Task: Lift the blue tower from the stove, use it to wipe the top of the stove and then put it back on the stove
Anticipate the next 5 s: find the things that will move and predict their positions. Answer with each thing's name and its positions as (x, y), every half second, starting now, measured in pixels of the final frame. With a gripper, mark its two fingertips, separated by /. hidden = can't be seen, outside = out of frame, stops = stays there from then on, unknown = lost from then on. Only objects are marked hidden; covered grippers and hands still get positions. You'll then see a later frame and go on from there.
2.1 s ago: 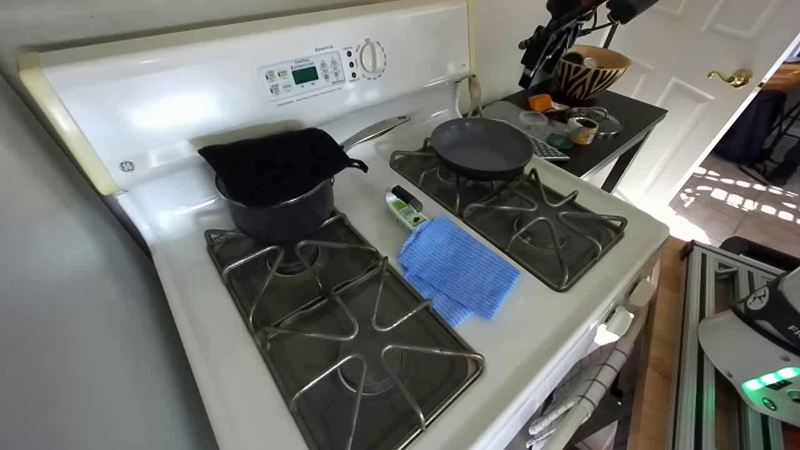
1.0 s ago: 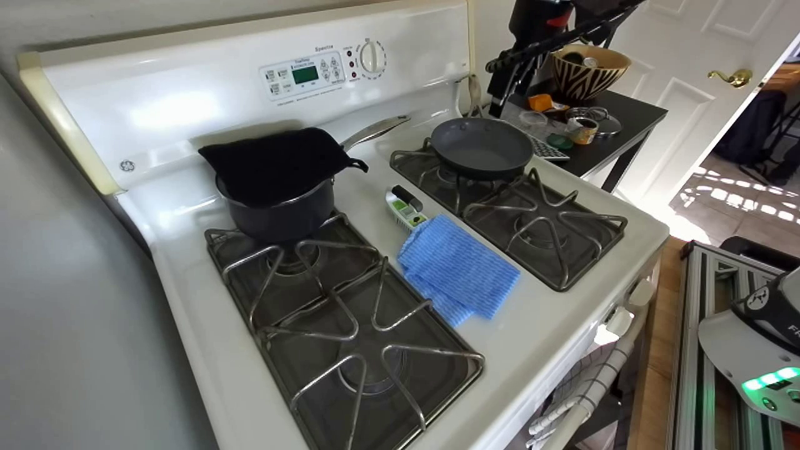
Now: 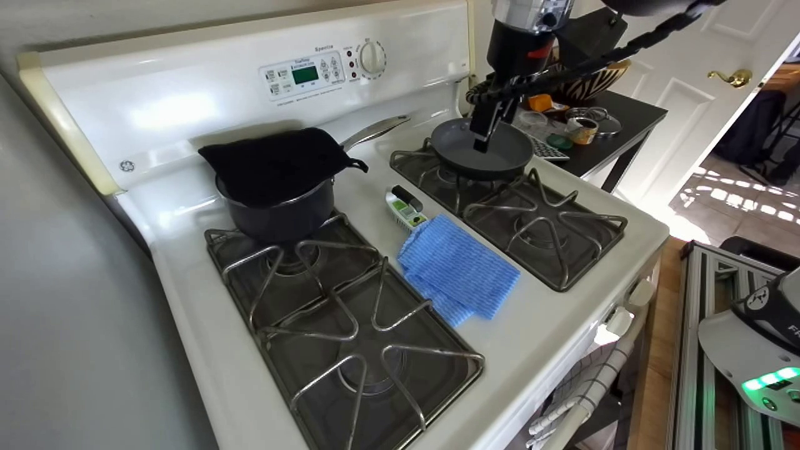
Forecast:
blue towel: (459, 269) (459, 269) (459, 269) (459, 269) (458, 268) (455, 265) (452, 261) (455, 232) (460, 184) (469, 126) (489, 27)
gripper: (505, 122)/(482, 149) (499, 169)/(477, 205) (491, 203)/(471, 240) (473, 219)/(454, 255) (466, 232)/(448, 269) (463, 235)/(444, 271) (451, 243)/(441, 258) (443, 246)/(443, 246) (448, 212)/(448, 212) (459, 110)/(459, 110) (484, 2)/(484, 2)

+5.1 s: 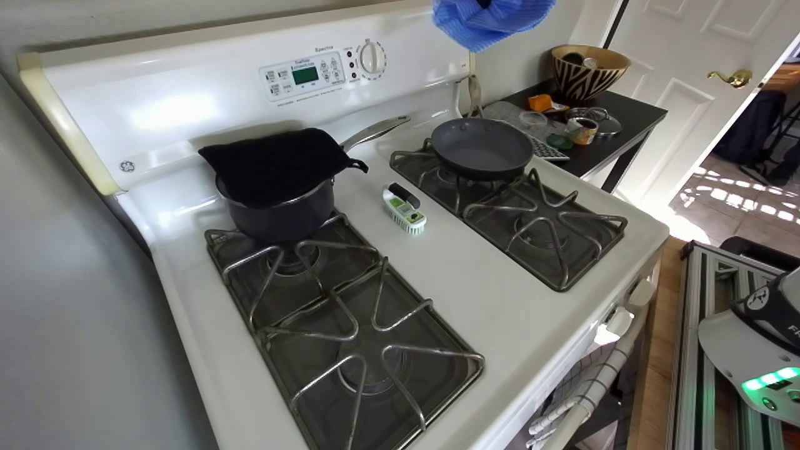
blue towel: (491, 14) (483, 6) (479, 1) hidden hidden (419, 1) (418, 1) (422, 2) (419, 3) (409, 5) (409, 5)
gripper: (484, 1)/(484, 1) outside outside outside outside outside outside outside outside outside outside

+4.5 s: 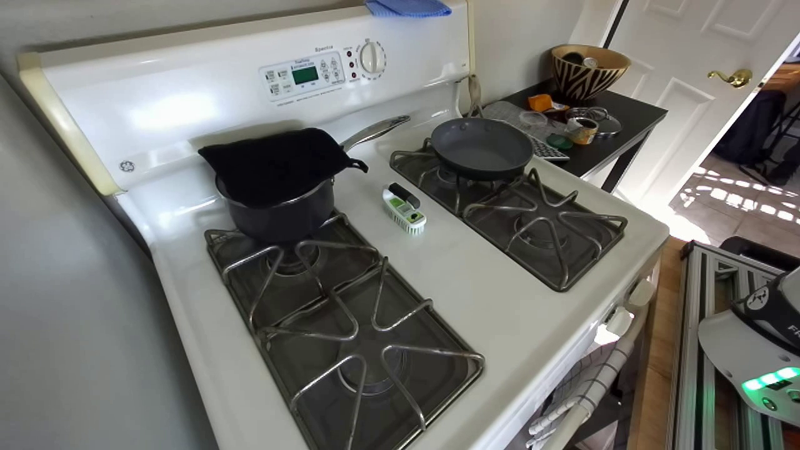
blue towel: (409, 5) (409, 5) (409, 5) (409, 5) (409, 3) (412, 3) (422, 2) (447, 1) (446, 3) (443, 4) (415, 6)
gripper: outside outside outside outside/(393, 1) outside/(395, 2) outside outside outside outside outside (407, 3)/(407, 3)

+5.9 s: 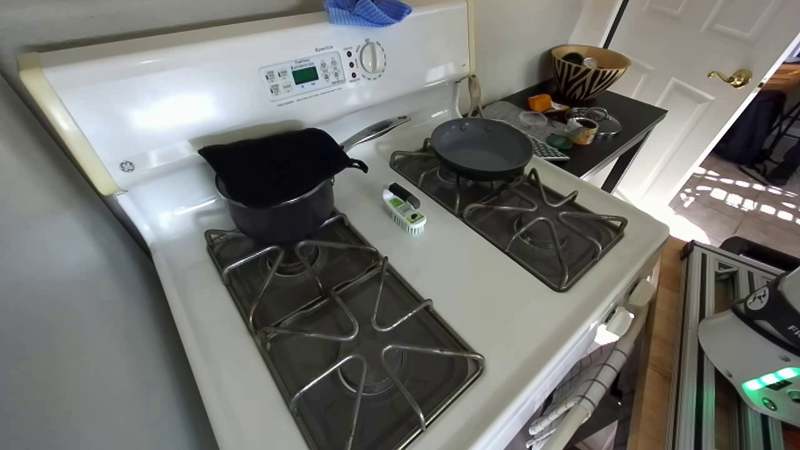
blue towel: (366, 9) (374, 7) (418, 5) (449, 8) (445, 9) (416, 10) (380, 13) (345, 17) (340, 18) (365, 13) (401, 33)
gripper: (363, 8)/(363, 8) (371, 6)/(371, 6) (413, 1)/(413, 1) (450, 2)/(450, 2) (448, 4)/(448, 4) (411, 7)/(411, 7) (378, 10)/(378, 10) (343, 14)/(343, 14) (337, 14)/(337, 14) (355, 4)/(355, 4) (406, 29)/(406, 29)

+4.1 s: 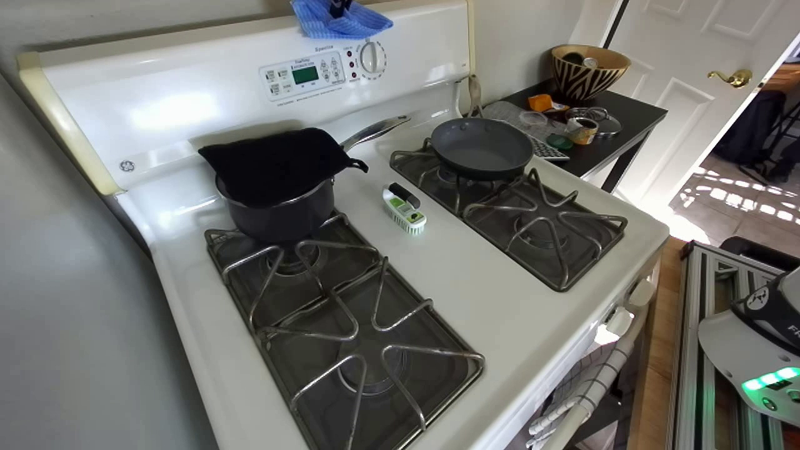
blue towel: (340, 18) (369, 13) (406, 38) (419, 49) (415, 97) (450, 160) (480, 207) (484, 229) (488, 250) (484, 258) (480, 265)
gripper: (338, 14)/(338, 14) (360, 4)/(360, 4) (412, 37)/(412, 37) (422, 48)/(422, 48) (414, 88)/(414, 88) (453, 160)/(453, 160) (494, 211)/(494, 211) (502, 237)/(502, 237) (489, 247)/(489, 247) (490, 253)/(486, 260) (493, 234)/(477, 264)

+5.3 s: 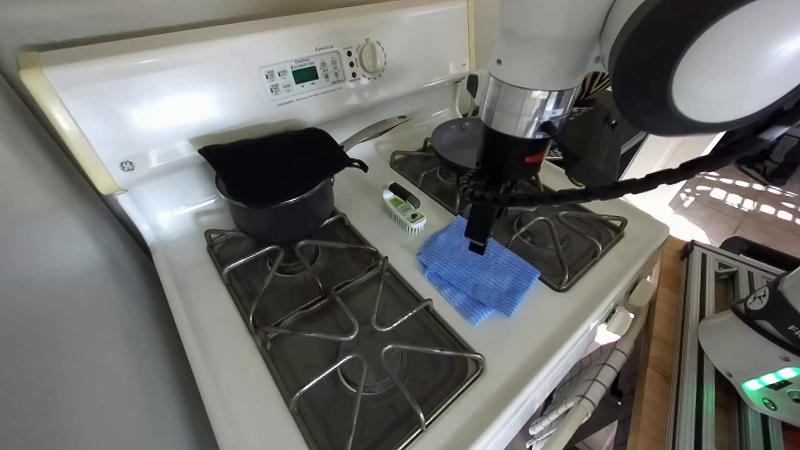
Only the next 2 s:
gripper: (497, 213)/(478, 250) (503, 173)/(482, 213) (509, 146)/(484, 187) (512, 139)/(486, 180) (512, 138)/(485, 179)

